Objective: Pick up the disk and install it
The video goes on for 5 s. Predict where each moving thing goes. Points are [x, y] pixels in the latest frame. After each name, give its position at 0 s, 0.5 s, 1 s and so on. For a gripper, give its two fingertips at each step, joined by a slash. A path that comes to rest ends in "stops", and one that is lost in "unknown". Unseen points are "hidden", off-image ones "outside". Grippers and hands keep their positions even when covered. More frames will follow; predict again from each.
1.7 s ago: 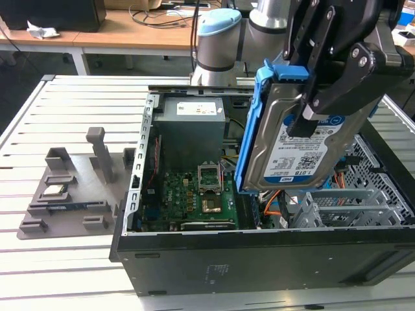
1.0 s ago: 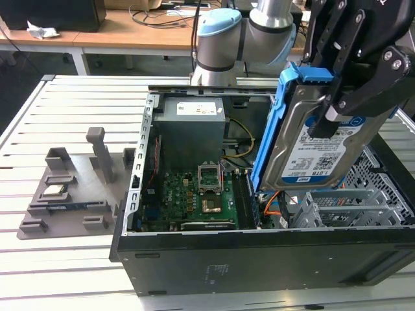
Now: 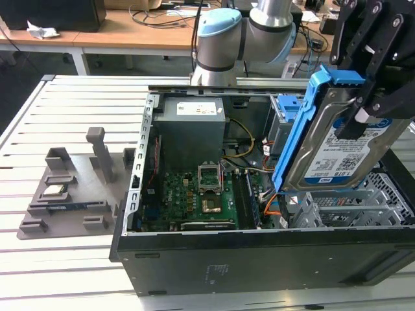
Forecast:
hard disk in blue caddy: [348, 133] [361, 135] [377, 137] [383, 138] [389, 140] [394, 143] [393, 145] [392, 146] [391, 148] stops
gripper: [337, 112]/[349, 129] [353, 114]/[365, 130] [366, 115]/[379, 132] [373, 116]/[387, 133] [383, 119]/[397, 135] [386, 123]/[400, 139] [385, 126]/[397, 142] [384, 129]/[396, 144] stops

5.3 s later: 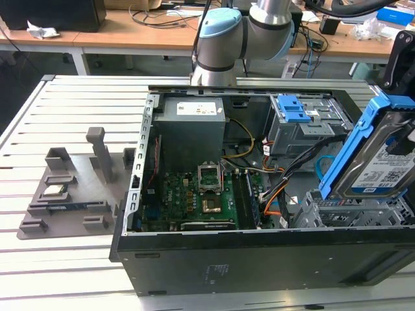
hard disk in blue caddy: [390, 150] [385, 153] [379, 156] [372, 162] [366, 168] [360, 173] [352, 184] [345, 196] [337, 209] stops
gripper: [385, 130]/[398, 146] [382, 132]/[394, 148] [376, 135]/[387, 149] [369, 144]/[379, 159] [367, 148]/[376, 163] [362, 155]/[371, 170] [358, 160]/[367, 175] [357, 161]/[366, 176] [357, 159]/[368, 178] [361, 167]/[363, 171] [362, 169]/[362, 169]

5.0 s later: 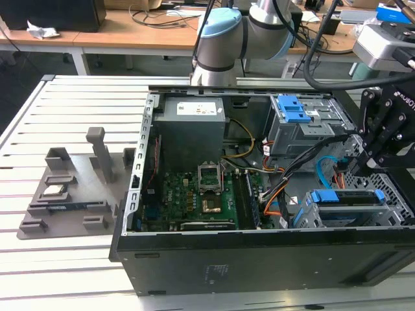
gripper: [362, 169]/[362, 169] [362, 169]/[362, 169] [366, 166]/[366, 167] [369, 157]/[369, 157] [362, 152]/[362, 153] [361, 152]/[362, 152] [358, 147]/[364, 157] [354, 150]/[360, 159] [351, 155]/[356, 164] stops

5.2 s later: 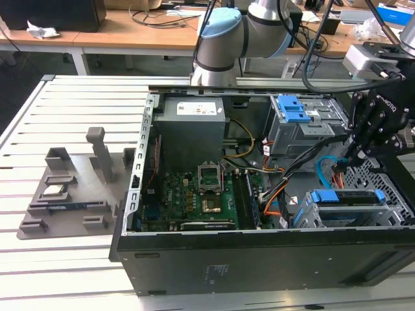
red-orange power cable with black plug: [344, 172] [344, 173] [344, 174] [344, 175] [344, 175] [345, 176] [346, 178] [351, 181] stops
gripper: [352, 157]/[355, 161] [352, 157]/[355, 162] [354, 160]/[359, 168] [355, 162]/[360, 170] [357, 164]/[359, 168] [356, 164]/[359, 168] [357, 165]/[362, 173] [364, 177]/[370, 185] [366, 179]/[368, 183] [368, 182]/[370, 186] [372, 186]/[374, 189]

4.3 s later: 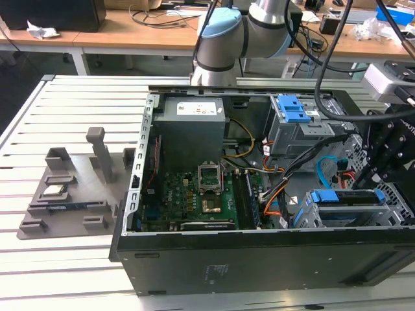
gripper: [366, 179]/[368, 183] [371, 186]/[373, 189] [371, 185]/[373, 188] [370, 184]/[372, 188] [370, 185]/[372, 188] [369, 185]/[371, 188] [368, 185]/[370, 188] [367, 186]/[369, 189] [367, 187]/[368, 190] [369, 181]/[372, 188] [379, 166]/[380, 169]

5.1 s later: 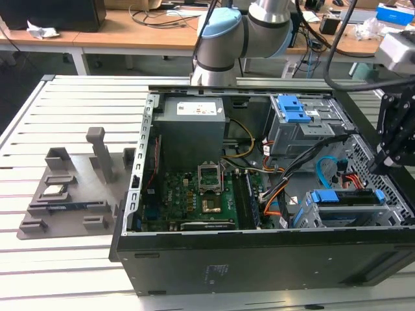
gripper: [381, 165]/[381, 165] [385, 158]/[385, 158] [385, 158]/[385, 158] [381, 151]/[389, 164] [358, 148]/[365, 161] [345, 154]/[352, 167] [341, 157]/[349, 169] [340, 157]/[348, 170] [343, 162]/[345, 165] [344, 164]/[346, 167] [349, 174]/[351, 177]

